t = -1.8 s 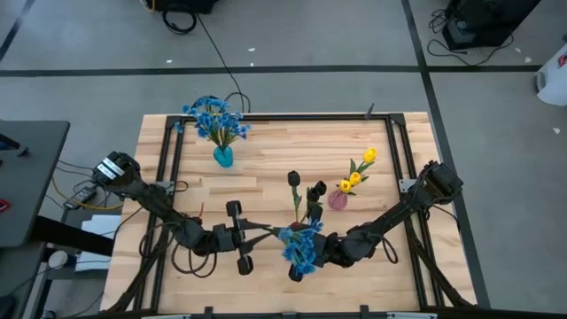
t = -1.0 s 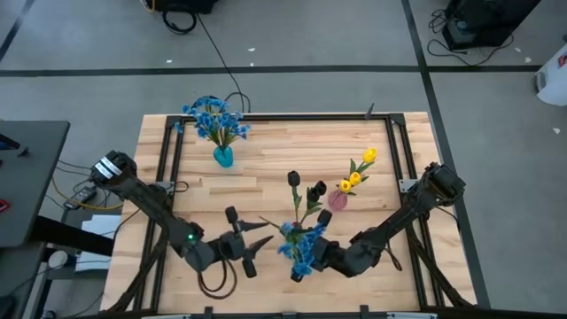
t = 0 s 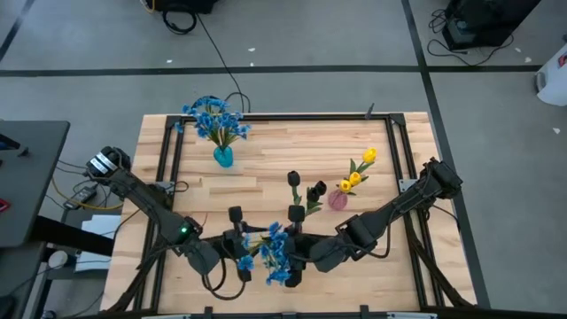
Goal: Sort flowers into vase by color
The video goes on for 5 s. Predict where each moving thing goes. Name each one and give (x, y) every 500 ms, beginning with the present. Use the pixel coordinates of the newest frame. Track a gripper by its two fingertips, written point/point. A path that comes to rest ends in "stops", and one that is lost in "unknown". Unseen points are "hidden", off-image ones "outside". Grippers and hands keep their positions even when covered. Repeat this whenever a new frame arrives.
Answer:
small blue flower bunch: (267, 250) (267, 250) (264, 253) (264, 251) (240, 224) (217, 197) (203, 176) (201, 162) (203, 152) (206, 147) (208, 146)
robot's left gripper: (270, 230)/(272, 243) (272, 232)/(273, 238) (272, 233)/(273, 236) (271, 228)/(271, 230) (261, 219)/(261, 221) (235, 193)/(236, 195) (217, 165)/(218, 166) (219, 150)/(220, 151) (218, 143)/(220, 144) (219, 144)/(220, 145) (223, 150)/(224, 151)
robot's right gripper: (263, 243)/(263, 239) (265, 243)/(265, 240) (269, 253)/(270, 236) (297, 263)/(299, 240) (325, 256)/(328, 234) (329, 249)/(334, 230) (324, 251)/(329, 233) stops

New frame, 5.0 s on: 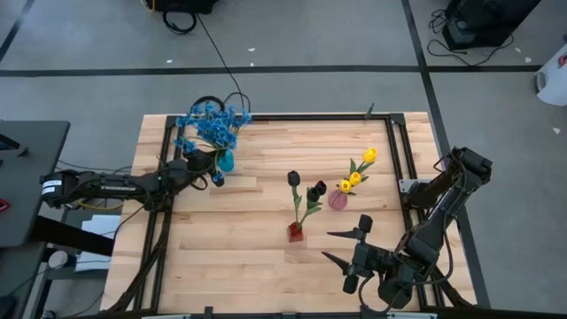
small blue flower bunch: (208, 146) (213, 148) (217, 150) (219, 153) (213, 161) (206, 169) (207, 174) (217, 174) (221, 174) stops
robot's left gripper: (223, 150)/(224, 151) (225, 153)/(226, 154) (225, 151)/(230, 156) (225, 149)/(230, 155) (219, 156)/(223, 164) (212, 158)/(215, 166) (206, 155)/(210, 162) (201, 152)/(204, 160) (194, 154)/(194, 163) (196, 158)/(196, 168) (200, 163)/(199, 172)
robot's right gripper: (323, 252)/(328, 233) (323, 253)/(328, 234) (323, 253)/(328, 234) (335, 239)/(339, 222) (351, 227)/(353, 211) (361, 220)/(359, 206) (367, 216)/(364, 202) (368, 215)/(365, 201) (377, 204)/(373, 189) (387, 192)/(384, 178) (374, 201)/(372, 190)

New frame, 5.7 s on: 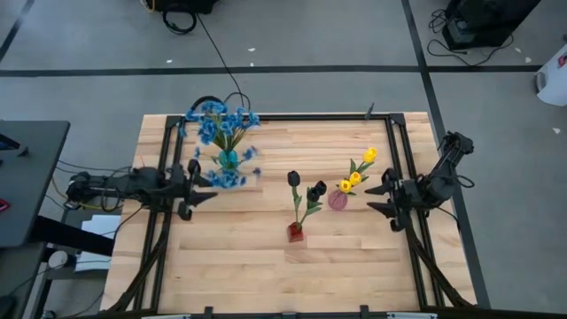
robot's left gripper: (218, 186)/(216, 195) (219, 199)/(216, 207) (214, 198)/(211, 205) (219, 195)/(216, 203) (219, 195)/(216, 203) (219, 197)/(216, 205) (211, 219)/(205, 225) (206, 221)/(198, 227) stops
robot's right gripper: (367, 204)/(365, 193) (368, 195)/(367, 185) stops

